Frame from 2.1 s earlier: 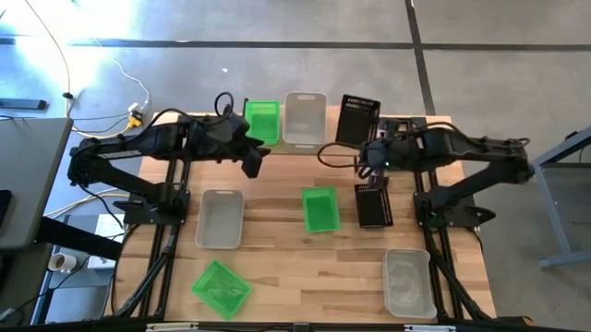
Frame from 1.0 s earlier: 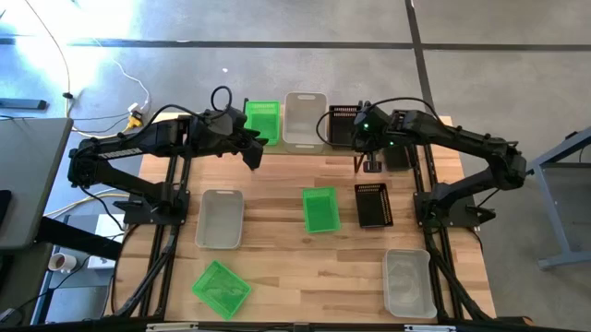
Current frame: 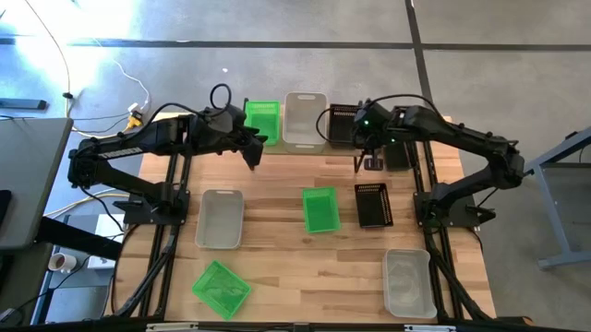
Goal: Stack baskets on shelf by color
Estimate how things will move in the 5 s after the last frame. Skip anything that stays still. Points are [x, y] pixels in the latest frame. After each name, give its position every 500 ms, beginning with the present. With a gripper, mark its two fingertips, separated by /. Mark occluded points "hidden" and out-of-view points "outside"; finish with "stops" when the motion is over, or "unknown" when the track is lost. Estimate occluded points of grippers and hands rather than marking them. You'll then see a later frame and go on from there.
translucent white basket: [220, 219] [220, 219] [220, 219] [220, 219] [220, 219] [220, 219] [220, 219] [220, 218] [238, 215] [268, 172] [274, 121]
robot's left gripper: [259, 131]/[267, 138] [254, 143]/[261, 150] [241, 179]/[244, 190] [226, 214]/[225, 226] [217, 233]/[215, 245] [218, 241]/[217, 252] [219, 240]/[219, 251] [221, 246]/[221, 247] [238, 247]/[238, 247] [266, 207]/[266, 207] [276, 140]/[276, 140]
robot's right gripper: [358, 146]/[358, 141] [356, 152]/[357, 146] [350, 168]/[352, 163] [348, 185]/[351, 180] [347, 193]/[350, 188] [346, 191]/[349, 186] [347, 191]/[350, 186] [347, 191]/[350, 187] [346, 190]/[349, 186] [346, 186]/[349, 182] [345, 165]/[349, 160]

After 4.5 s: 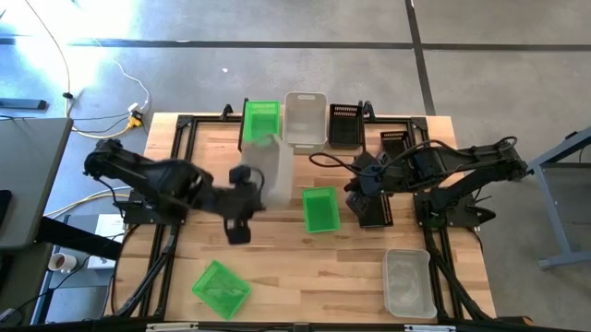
translucent white basket: [268, 172] [274, 121] [281, 71] [287, 73] [295, 84] [299, 96] [300, 100] [302, 103] stops
robot's left gripper: [266, 207]/[266, 207] [276, 140]/[276, 140] [290, 111]/[290, 111] [296, 108]/[296, 108] [302, 119]/[302, 119] [298, 131]/[298, 131] [296, 137]/[296, 137] [296, 138]/[296, 138] [297, 135]/[297, 139] stops
robot's right gripper: [346, 186]/[349, 182] [345, 165]/[349, 160] [345, 138]/[349, 134] [346, 134]/[350, 131] [349, 136]/[353, 132] [350, 137]/[354, 133] stops

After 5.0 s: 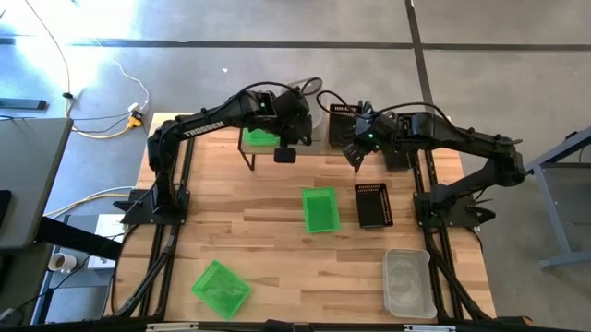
robot's left gripper: [300, 134]/[300, 137] [300, 130]/[300, 130] [295, 129]/[295, 129] [294, 135]/[294, 135] [295, 138]/[295, 138] [295, 136]/[295, 139] [295, 135]/[294, 142] [292, 118]/[293, 125] [269, 112]/[273, 118] [269, 114]/[274, 118] [273, 119]/[278, 123]

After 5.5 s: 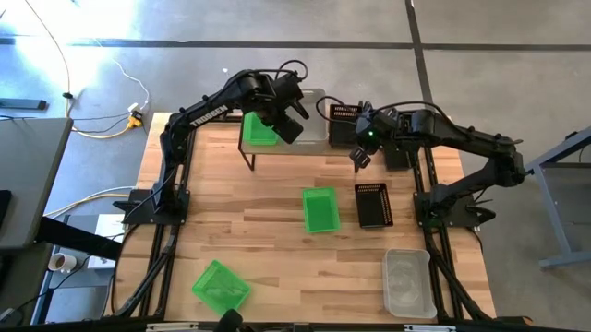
black slotted basket: [373, 205] [373, 205] [373, 205] [373, 205] [373, 205] [373, 205] [373, 205] [373, 205] [373, 209] [373, 214] [367, 176]
robot's left gripper: [277, 123]/[281, 127] [273, 121]/[278, 127] [269, 159]/[271, 164] [253, 187]/[255, 191] [242, 213]/[244, 217] [236, 229]/[237, 233] [236, 229]/[237, 233] [237, 228]/[238, 232] [238, 226]/[239, 231] [240, 222]/[241, 227] [241, 220]/[242, 224]
robot's right gripper: [358, 138]/[362, 134] [361, 153]/[364, 149] [365, 184]/[368, 179] [371, 208]/[373, 203] [382, 222]/[386, 214] [377, 226]/[378, 215] [374, 234]/[375, 223] [377, 235]/[377, 225] [376, 231]/[376, 229] [370, 233]/[370, 233] [359, 213]/[359, 213]

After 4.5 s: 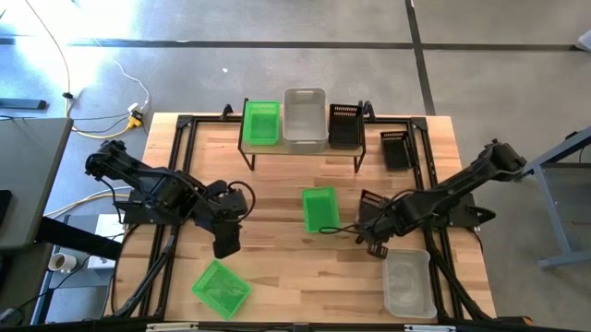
black slotted basket: [373, 214] [367, 176] [361, 139] [359, 114] [360, 107] [350, 116] [348, 121] stops
robot's left gripper: [240, 222]/[241, 227] [241, 220]/[242, 224] [247, 202]/[249, 206] [250, 181]/[253, 184] [250, 165]/[253, 168] [249, 159]/[252, 162] [249, 160]/[252, 163] [249, 162]/[252, 164] stops
robot's right gripper: [370, 233]/[370, 233] [359, 213]/[359, 213] [355, 167]/[355, 167] [361, 133]/[361, 133] [360, 130]/[360, 130] [350, 140]/[350, 140] [352, 143]/[352, 143] [353, 143]/[353, 137] [358, 142]/[359, 133] [351, 141]/[352, 133] [349, 141]/[350, 133]

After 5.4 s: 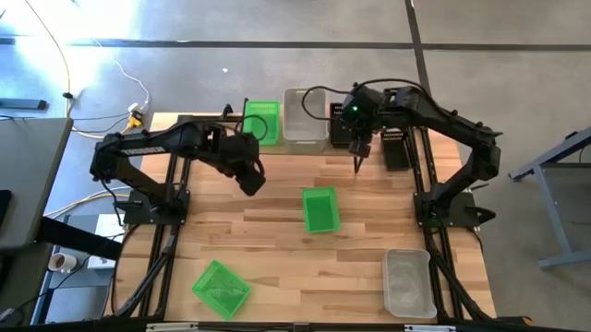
green plastic basket: [222, 290] [222, 290] [222, 290] [222, 290] [222, 290] [222, 290] [222, 290] [221, 289] [225, 280] [236, 248] [249, 196]
robot's left gripper: [249, 173]/[252, 176] [244, 209]/[247, 212] [238, 252]/[240, 255] [239, 278]/[242, 281] [237, 295]/[239, 299] [233, 297]/[236, 301] [238, 299]/[244, 306] [238, 298]/[244, 304] [243, 297]/[244, 298] [248, 268]/[248, 268] [253, 215]/[254, 216]
robot's right gripper: [352, 132]/[355, 123] [353, 137]/[357, 129] [348, 155]/[352, 146] [347, 165]/[350, 156] [347, 168]/[350, 159] [348, 176]/[351, 167] [348, 180]/[351, 171] [348, 180]/[351, 171] [348, 180]/[351, 171] [349, 180]/[352, 171] [350, 175]/[352, 165]

